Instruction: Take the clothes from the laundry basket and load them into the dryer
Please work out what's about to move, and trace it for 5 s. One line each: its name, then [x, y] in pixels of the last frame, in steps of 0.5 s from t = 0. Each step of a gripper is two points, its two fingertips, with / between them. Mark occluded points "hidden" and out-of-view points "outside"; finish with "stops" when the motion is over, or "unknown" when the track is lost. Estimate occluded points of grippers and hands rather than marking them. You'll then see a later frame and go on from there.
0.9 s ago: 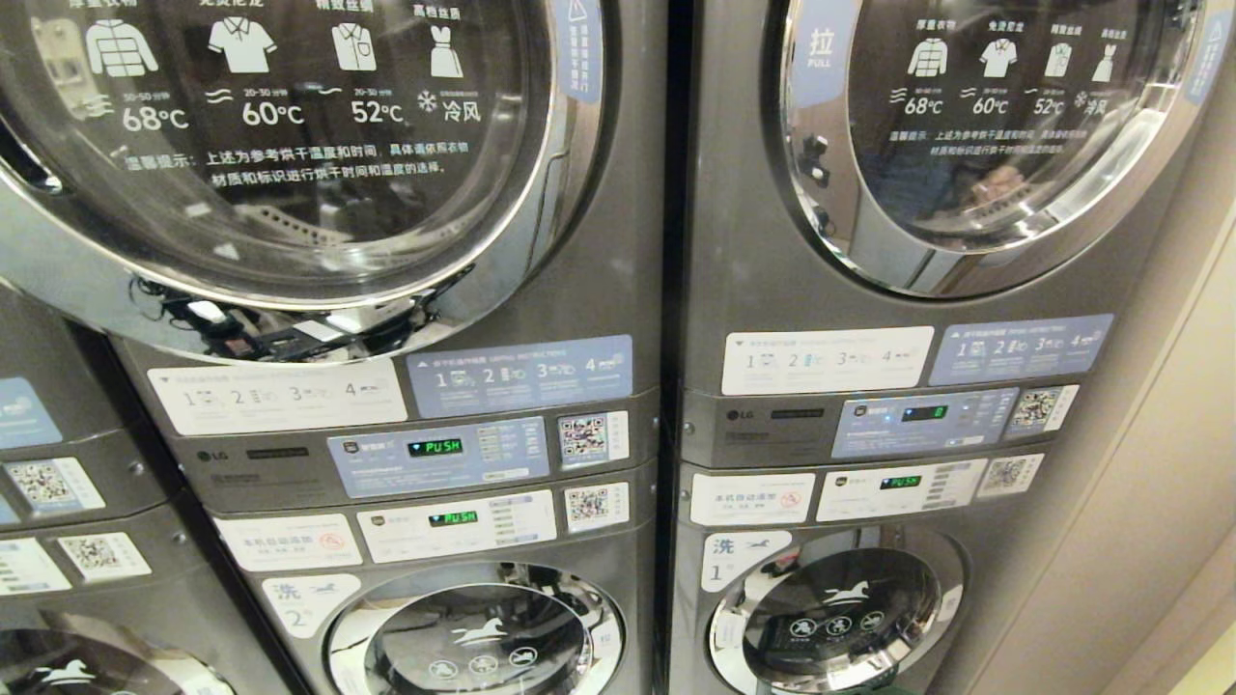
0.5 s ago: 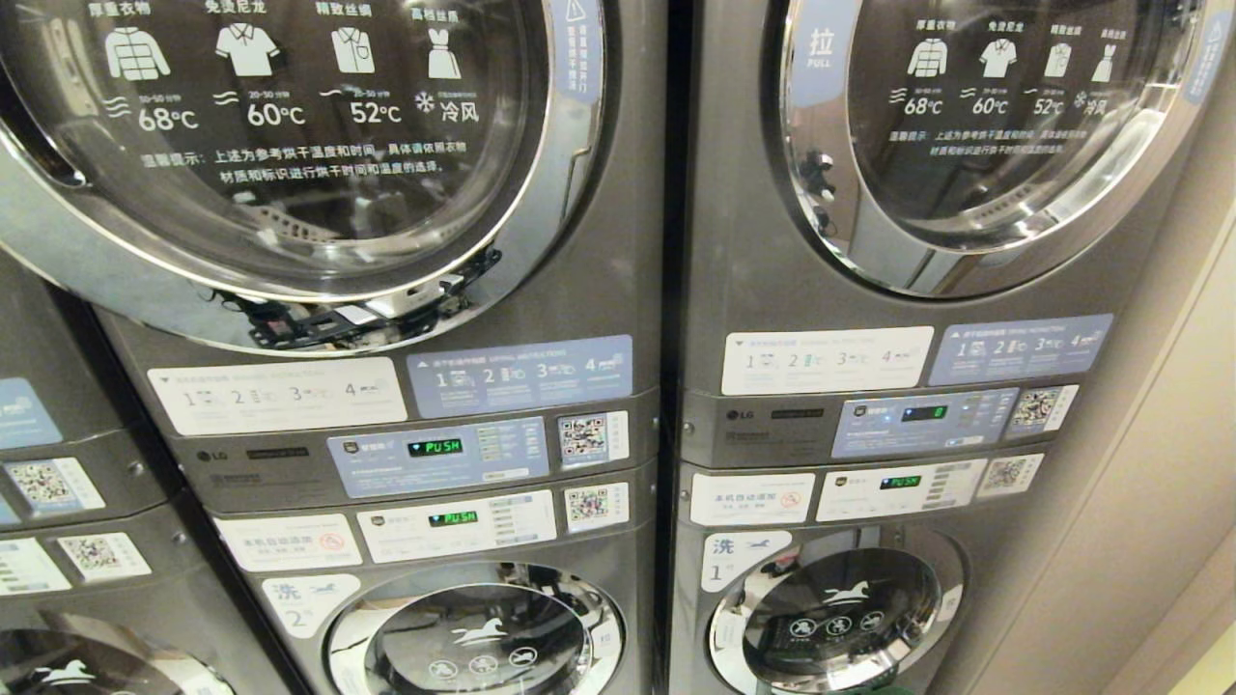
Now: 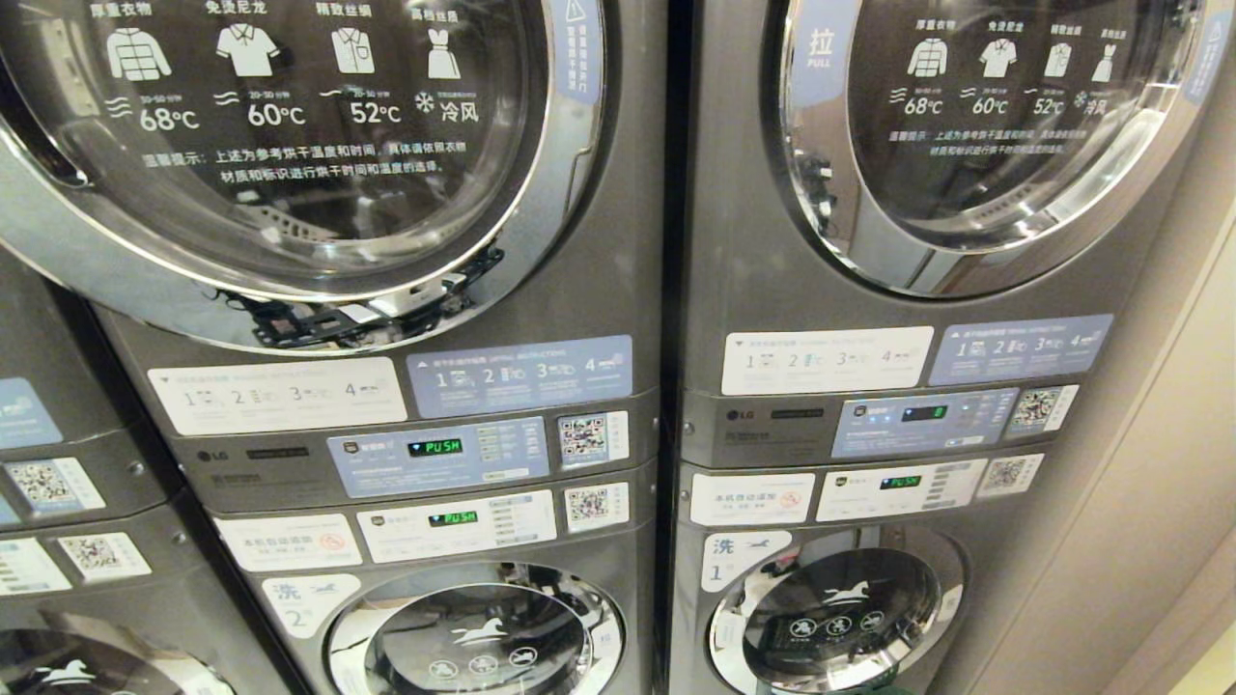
round chrome-rimmed dryer door: [263, 110] [263, 110] [263, 110] [275, 110] [371, 106] [465, 102] [483, 102] [492, 102] [492, 101] [529, 96] [540, 95]
left gripper: outside outside outside outside outside outside outside outside [261, 52]/[253, 37] [280, 29]/[270, 15] [290, 22]/[281, 8]

